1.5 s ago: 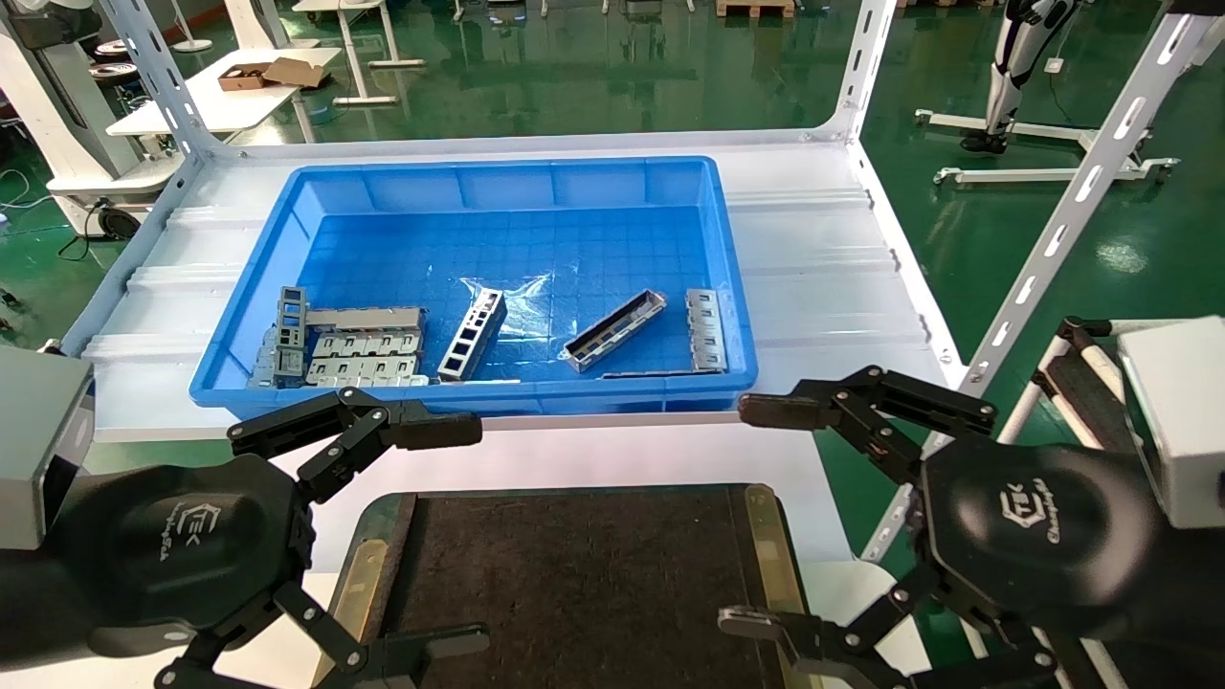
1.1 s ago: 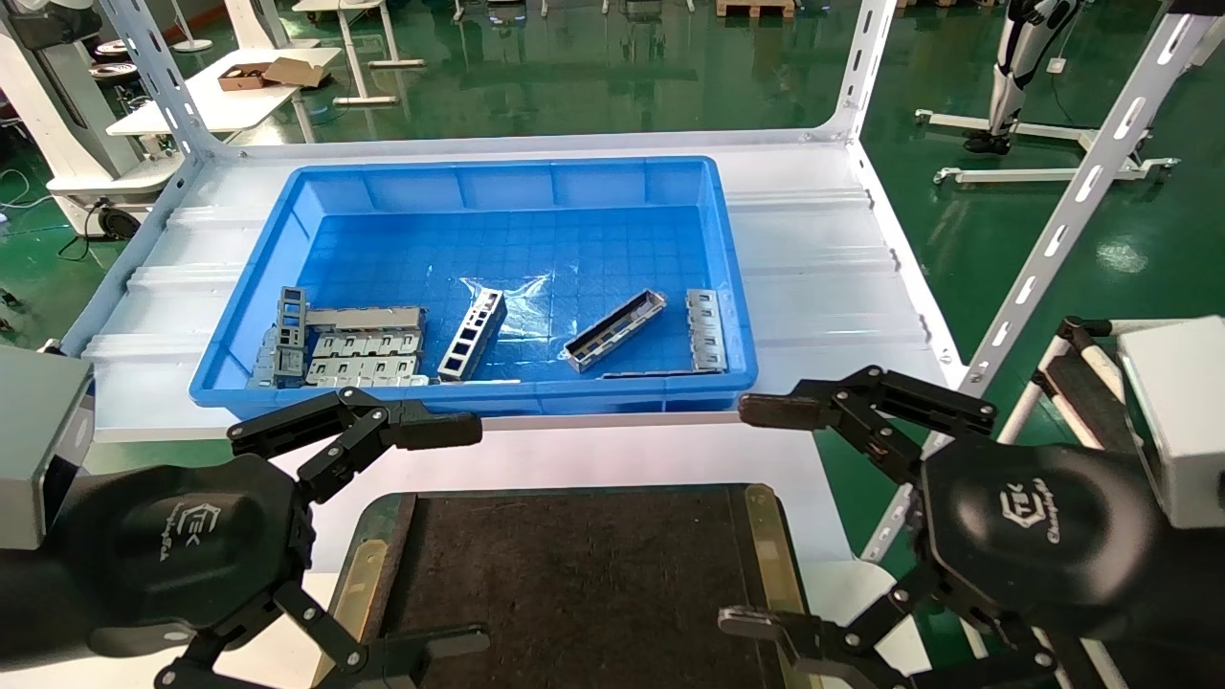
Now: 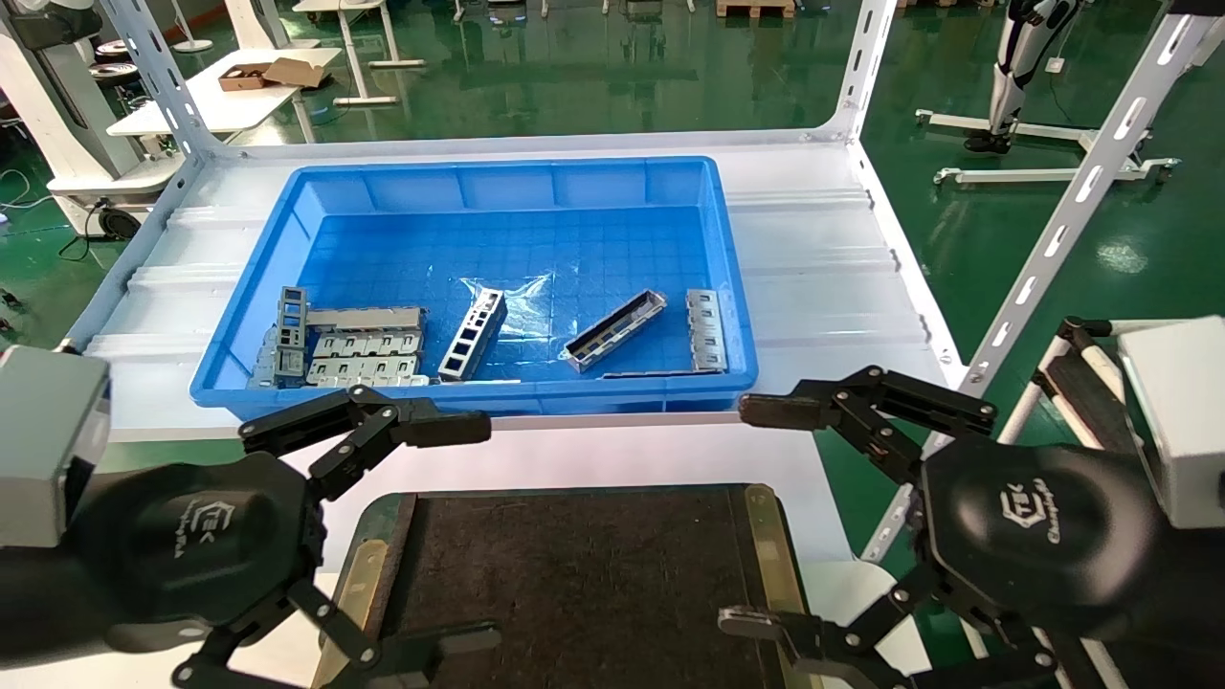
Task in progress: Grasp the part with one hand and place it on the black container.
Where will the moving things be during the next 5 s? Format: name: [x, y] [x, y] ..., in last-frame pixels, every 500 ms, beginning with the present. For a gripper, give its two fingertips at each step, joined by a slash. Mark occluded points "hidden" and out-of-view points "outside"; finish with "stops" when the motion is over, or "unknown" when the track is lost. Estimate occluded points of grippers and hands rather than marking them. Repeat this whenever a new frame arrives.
silver metal bracket: [614, 329] [614, 329] [614, 329] [614, 329] [614, 329] [614, 329] [610, 325] [609, 323] [613, 311] [617, 343] [615, 468]
robot's left gripper: [486, 594]/[478, 435] [565, 484]/[537, 361] [622, 353]/[577, 275] [629, 314]/[579, 262] [635, 321]/[586, 276] [628, 325]/[580, 284] [623, 322]/[586, 292] [618, 316]/[601, 303] [627, 300]/[615, 289] [636, 305]/[625, 289] [638, 445]/[628, 425]
robot's right gripper: [799, 599]/[803, 437] [799, 599]/[803, 437] [799, 599]/[803, 437] [799, 599]/[803, 437] [799, 599]/[803, 437] [796, 594]/[800, 440] [781, 568]/[786, 456] [769, 531]/[772, 484] [768, 512]/[768, 502] stops

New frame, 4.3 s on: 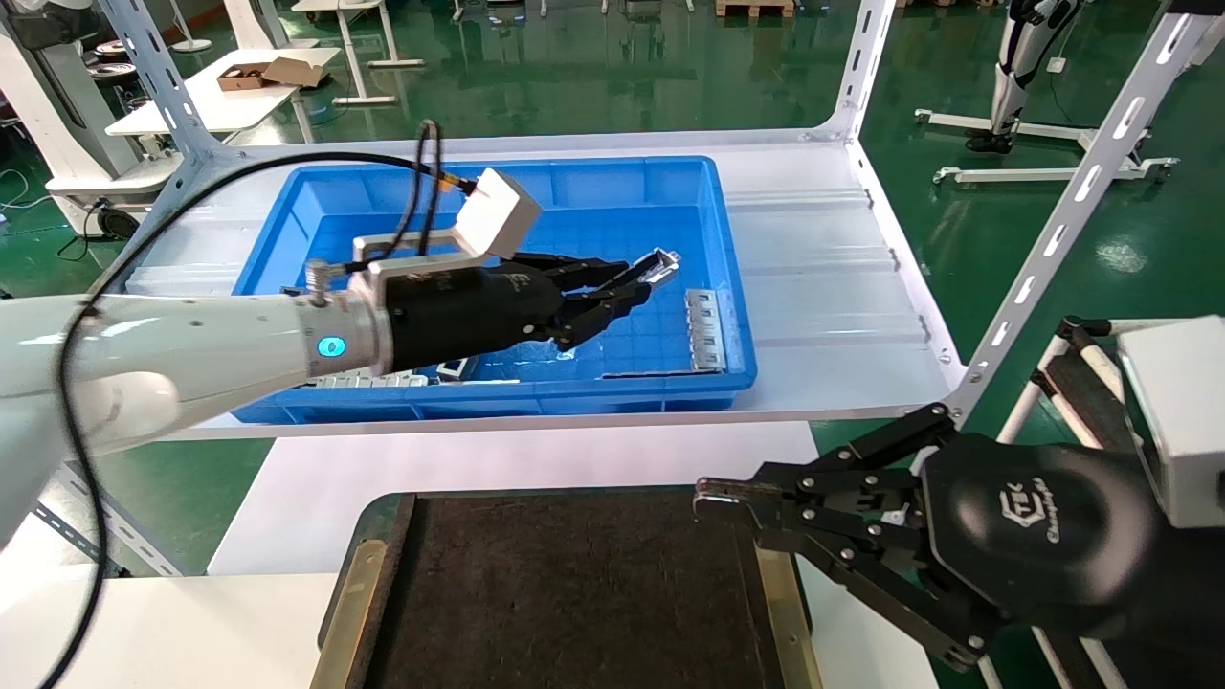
silver metal bracket: [618, 293] [616, 418] [611, 532] [603, 587] [608, 557] [595, 546] [591, 555] [594, 565] [598, 574] [607, 579] [609, 580]
robot's left gripper: [633, 289]/[621, 276] [642, 377]/[632, 358] [623, 537]/[613, 517] [621, 578]/[609, 566] [623, 541]/[609, 537] [609, 524]/[594, 524] [597, 535]/[582, 537] [596, 546]/[582, 548] [600, 557]/[585, 559] [615, 552]/[591, 554] [622, 553]/[577, 546]
robot's right gripper: [768, 511]/[768, 503] [768, 511]/[768, 503] [768, 511]/[768, 503] [768, 511]/[768, 503] [768, 511]/[768, 503] [768, 511]/[768, 503] [768, 511]/[768, 503] [768, 511]/[768, 503] [768, 511]/[768, 503] [768, 525]/[771, 490] [777, 560]/[782, 462]

